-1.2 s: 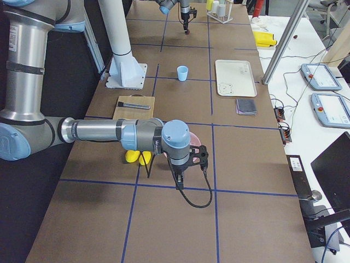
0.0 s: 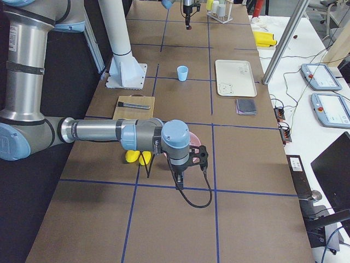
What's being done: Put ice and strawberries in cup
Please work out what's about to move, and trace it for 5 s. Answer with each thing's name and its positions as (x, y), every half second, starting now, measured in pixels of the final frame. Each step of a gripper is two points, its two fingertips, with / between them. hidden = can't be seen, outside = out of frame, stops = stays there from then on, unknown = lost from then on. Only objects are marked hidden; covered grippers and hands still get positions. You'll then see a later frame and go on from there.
red strawberry: (189, 27) (191, 32) (193, 37) (190, 47) (185, 61) hidden hidden hidden hidden hidden hidden
robot's left gripper: (188, 30)/(188, 32) (193, 31)/(192, 32) (190, 39)/(190, 41) (188, 51)/(188, 53) (182, 62)/(182, 65) (181, 62)/(181, 68) (183, 57)/(182, 65) (195, 37)/(193, 44) (204, 15)/(201, 20) outside/(196, 4) outside

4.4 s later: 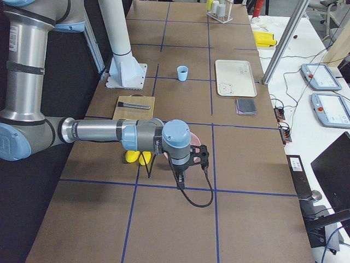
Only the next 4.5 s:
robot's left gripper: (200, 1)/(197, 6) outside outside outside outside outside outside stops

